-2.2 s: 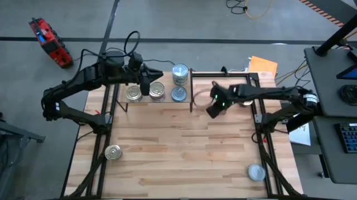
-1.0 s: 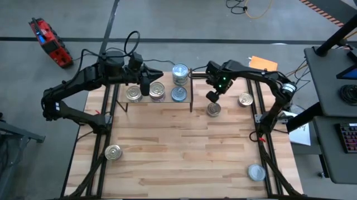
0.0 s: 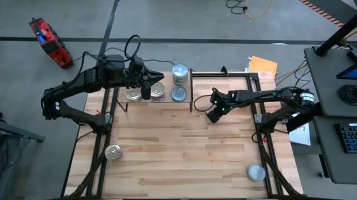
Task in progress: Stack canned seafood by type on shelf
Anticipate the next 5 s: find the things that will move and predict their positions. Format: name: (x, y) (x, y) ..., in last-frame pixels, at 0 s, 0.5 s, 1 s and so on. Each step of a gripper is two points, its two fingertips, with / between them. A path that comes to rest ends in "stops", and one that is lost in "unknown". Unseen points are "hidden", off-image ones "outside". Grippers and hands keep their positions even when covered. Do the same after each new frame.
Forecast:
blue-labeled can with pull-tab lid: hidden (207, 128) (206, 130) (205, 130) (204, 133) hidden (202, 137) stops
robot's left gripper: (163, 75)/(164, 76) (164, 85)/(165, 87) (169, 116)/(170, 117) (172, 135)/(172, 135) (185, 145)/(185, 145) (189, 145)/(189, 145) (200, 145)/(200, 145) (201, 141)/(201, 141) (197, 143)/(197, 143) stops
robot's right gripper: (215, 114)/(215, 114) (207, 118)/(207, 118) (221, 127)/(221, 127) (212, 125)/(212, 125) (204, 131)/(204, 131) (198, 137)/(198, 137) (214, 130)/(214, 130) (214, 133)/(214, 133) (213, 133)/(213, 133) (212, 132)/(212, 132) (207, 134)/(211, 132)

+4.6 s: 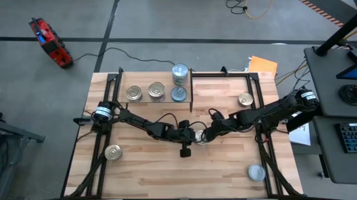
blue-labeled can with pull-tab lid: (201, 137) (201, 137) (201, 137) (199, 136) (195, 132) (194, 129) (194, 130) (193, 131) stops
robot's left gripper: (196, 140)/(196, 140) (195, 140)/(195, 140) (195, 140)/(195, 140) (194, 141)/(194, 141) (193, 141)/(193, 141) (196, 133)/(196, 133) (191, 134)/(191, 134) (192, 136)/(192, 136) (189, 137)/(189, 137) (191, 135)/(191, 135) (189, 138)/(189, 138)
robot's right gripper: (209, 132)/(210, 132) (207, 134)/(212, 132) (206, 135)/(212, 131) (204, 137)/(210, 133) (203, 138)/(208, 131) (202, 132)/(207, 126) (199, 129)/(204, 125) (198, 128)/(203, 124) (198, 128)/(204, 124) (198, 129)/(204, 125) (198, 131)/(204, 127)

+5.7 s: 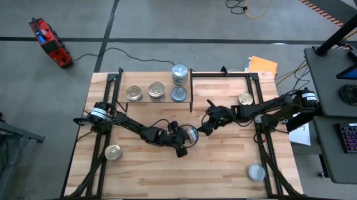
blue-labeled can with pull-tab lid: (190, 136) (191, 136) (191, 134) (190, 134) (192, 123) (189, 112) (182, 105) (177, 103) (175, 104) (172, 110) (167, 120)
robot's left gripper: (188, 138)/(188, 138) (190, 138)/(190, 138) (190, 138)/(190, 138) (187, 140)/(187, 140) (179, 132)/(179, 132) (170, 114)/(170, 114) (166, 104)/(167, 109) (165, 96)/(168, 109) (170, 96)/(173, 108) (167, 94)/(170, 101) (137, 80)/(137, 80)
robot's right gripper: (197, 130)/(202, 125) (194, 137)/(199, 131) (190, 139)/(196, 132) (192, 138)/(195, 134) (193, 131)/(196, 127) (186, 109)/(186, 104) (182, 105)/(182, 98) (177, 108)/(176, 101) (176, 109)/(174, 102) (175, 107)/(174, 99) (178, 101)/(178, 89)

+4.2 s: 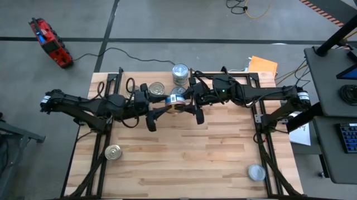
blue-labeled can with pull-tab lid: (175, 104) (170, 114) (170, 126) (185, 127) (194, 127) (196, 127) (194, 124) (181, 106) (176, 101) (172, 108) (172, 108)
robot's left gripper: (169, 97)/(171, 105) (156, 84)/(160, 87) (138, 82)/(138, 82) (148, 93)/(148, 93) (151, 97)/(151, 97) (151, 97)/(152, 97) (153, 98)/(153, 98) (164, 104)/(165, 109) (164, 95)/(170, 106) (170, 102)/(173, 113) (170, 104)/(172, 110)
robot's right gripper: (176, 109)/(174, 101) (177, 102)/(176, 90) (178, 102)/(179, 90) (195, 126)/(196, 114) (199, 132)/(200, 120) (197, 133)/(197, 122) (197, 130)/(197, 124) (181, 107)/(181, 101) (178, 104)/(178, 98) (176, 112)/(174, 105) (176, 111)/(174, 104)

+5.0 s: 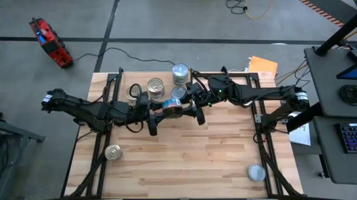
blue-labeled can with pull-tab lid: (172, 108) (153, 99) (135, 90) (128, 88) (131, 89) (133, 88) (131, 85) (129, 81) (130, 81) (131, 84) (130, 86)
robot's left gripper: (170, 104)/(172, 110) (136, 84)/(140, 83) (128, 91)/(131, 88) (124, 92)/(128, 89) (126, 90)/(130, 87) (126, 91)/(130, 89) (119, 86)/(123, 84) (128, 81)/(131, 79) (124, 82)/(127, 81) (126, 87)/(130, 85) (126, 87)/(130, 85)
robot's right gripper: (176, 111)/(174, 104) (175, 99)/(175, 89) (175, 101)/(175, 90) (175, 101)/(175, 90) (175, 102)/(175, 90) (176, 103)/(176, 92) (176, 102)/(177, 90) (177, 99)/(177, 87) stops

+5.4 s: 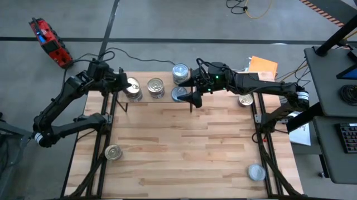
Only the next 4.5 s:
robot's left gripper: (127, 87)/(131, 85) (127, 90)/(131, 88) (127, 90)/(131, 88) (127, 90)/(131, 88) (126, 89)/(131, 88) (125, 90)/(132, 87) (125, 89)/(132, 88) (124, 90)/(131, 90) (125, 91)/(132, 88) (120, 86)/(127, 86)

